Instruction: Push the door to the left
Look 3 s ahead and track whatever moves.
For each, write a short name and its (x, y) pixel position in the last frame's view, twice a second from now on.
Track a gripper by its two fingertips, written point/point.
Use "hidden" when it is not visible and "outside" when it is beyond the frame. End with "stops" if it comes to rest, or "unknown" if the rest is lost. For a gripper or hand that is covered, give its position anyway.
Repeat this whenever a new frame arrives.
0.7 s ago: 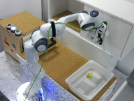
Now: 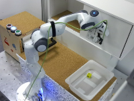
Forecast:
white sliding cabinet door: (104, 31) (99, 28) (95, 26) (89, 23) (85, 21) (81, 19) (77, 17)
gripper: (101, 34)/(99, 33) (97, 32)/(95, 31) (92, 29)/(90, 28) (86, 26)/(84, 25) (82, 24)/(80, 23) (77, 22)/(75, 21) (74, 20)/(72, 19)

